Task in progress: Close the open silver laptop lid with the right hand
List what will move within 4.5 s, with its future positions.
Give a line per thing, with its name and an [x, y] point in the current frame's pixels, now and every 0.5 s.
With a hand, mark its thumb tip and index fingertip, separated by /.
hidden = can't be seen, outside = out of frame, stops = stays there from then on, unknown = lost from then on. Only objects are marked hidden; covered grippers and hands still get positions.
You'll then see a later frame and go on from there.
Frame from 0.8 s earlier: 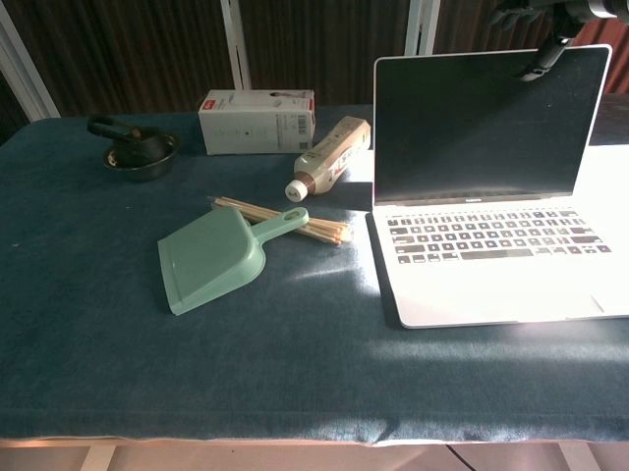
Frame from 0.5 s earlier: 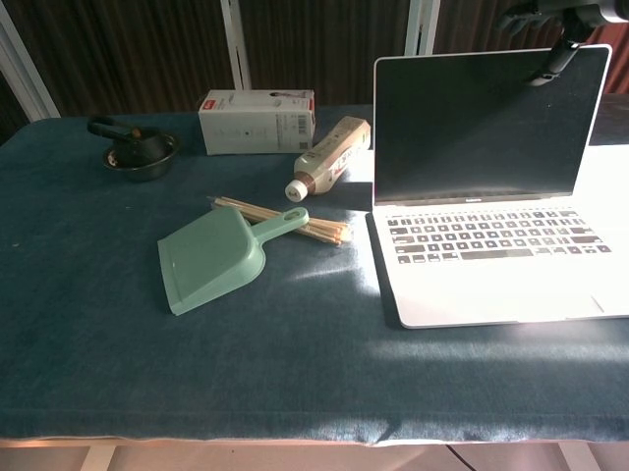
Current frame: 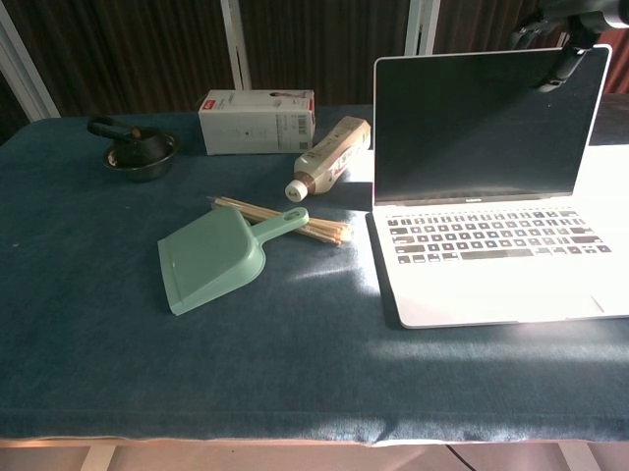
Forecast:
silver laptop: [496, 191] [497, 191] [502, 197] [509, 208] [511, 239] [511, 259] [507, 262] stops
black five-fingered robot hand: [538, 89]/[512, 43] [538, 92]/[514, 47] [571, 115]/[534, 60] [607, 149]/[545, 92] [625, 205]/[561, 154] [627, 259]/[564, 221] [627, 293]/[567, 265] [627, 296]/[573, 266] [627, 292]/[579, 260] outside

